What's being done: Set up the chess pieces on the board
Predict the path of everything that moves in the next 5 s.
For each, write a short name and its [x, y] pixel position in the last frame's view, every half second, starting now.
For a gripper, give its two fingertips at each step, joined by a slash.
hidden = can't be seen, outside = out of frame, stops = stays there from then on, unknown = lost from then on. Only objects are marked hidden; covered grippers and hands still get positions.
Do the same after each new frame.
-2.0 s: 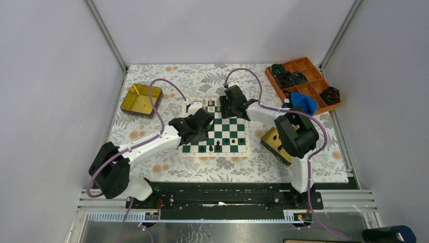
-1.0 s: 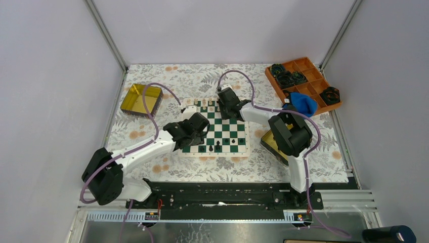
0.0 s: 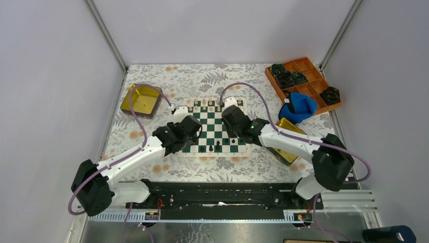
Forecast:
robot's left gripper: [179, 139]/[193, 138] [175, 140]/[190, 139] [171, 140]/[190, 138] [171, 140]/[190, 138] [171, 141]/[190, 138] [170, 141]/[190, 139] [170, 141]/[190, 139] [170, 141]/[189, 139] [169, 141]/[188, 138] [172, 143]/[191, 141] [172, 143]/[191, 140]
robot's right gripper: [229, 128]/[230, 128] [233, 145]/[233, 145] [230, 148]/[231, 148] [227, 149]/[228, 149] [224, 147]/[225, 147] [224, 147]/[225, 146] [222, 147]/[228, 144] [234, 129]/[241, 127] [273, 116]/[279, 117] [276, 126]/[281, 127] [276, 132]/[280, 133]

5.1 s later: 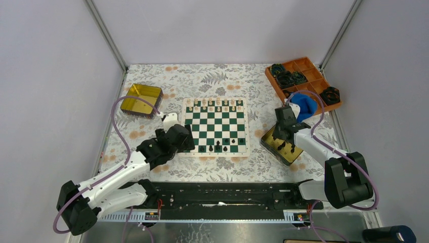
robot's right gripper: [277, 133]/[280, 134] [276, 132]/[279, 133] [275, 133]/[278, 134] [277, 134]/[277, 135] [278, 133]/[278, 133] [278, 122]/[278, 122] [252, 122]/[252, 122] [227, 128]/[227, 128] [216, 135]/[216, 135] [212, 137]/[212, 137] [209, 139]/[209, 139]

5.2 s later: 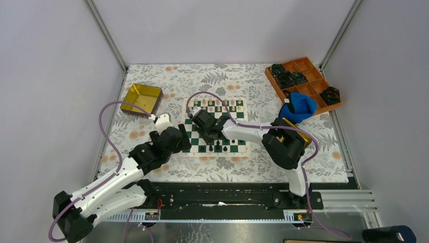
robot's right gripper: [208, 138]/[208, 138] [208, 138]/[208, 138] [208, 138]/[208, 138] [209, 138]/[209, 138] [210, 138]/[210, 138] [210, 140]/[212, 138] [211, 142]/[215, 139] [209, 133]/[213, 130] [256, 114]/[264, 113] [283, 127]/[289, 129] [279, 133]/[283, 134]

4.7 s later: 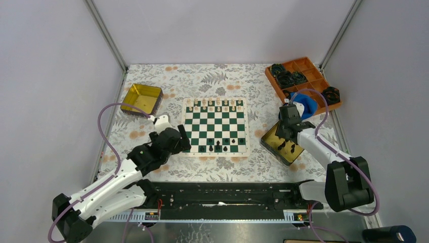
robot's left gripper: [170, 144]/[188, 139] [170, 144]/[188, 139] [170, 144]/[188, 139] [170, 144]/[188, 140] [170, 144]/[188, 140] [169, 144]/[187, 139] [165, 141]/[183, 135] [163, 140]/[181, 133] stops
robot's right gripper: [280, 133]/[285, 134] [279, 133]/[283, 134] [280, 134]/[283, 135] [282, 133]/[282, 133] [280, 125]/[280, 125] [245, 118]/[245, 118] [219, 130]/[219, 130] [206, 134]/[206, 134] [201, 137]/[201, 137] stops

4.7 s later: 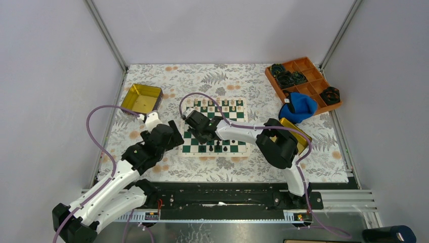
black chess knight: hidden hidden hidden hidden [284, 144] [284, 144] [284, 144] [284, 144] [284, 144] [285, 141] [288, 135]
robot's right gripper: [202, 139]/[202, 139] [201, 140]/[203, 138] [200, 138]/[203, 135] [212, 116]/[218, 113] [275, 120]/[282, 121] [282, 134]/[288, 136] [284, 138]/[289, 139] [284, 141]/[289, 142] [285, 142]/[286, 142] [287, 139]/[287, 139] [285, 126]/[285, 126]

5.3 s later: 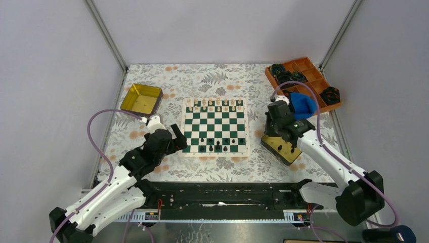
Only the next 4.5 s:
robot's right gripper: [268, 130]/[268, 130] [247, 137]/[247, 137] [237, 144]/[237, 144] [233, 144]/[233, 144] stops

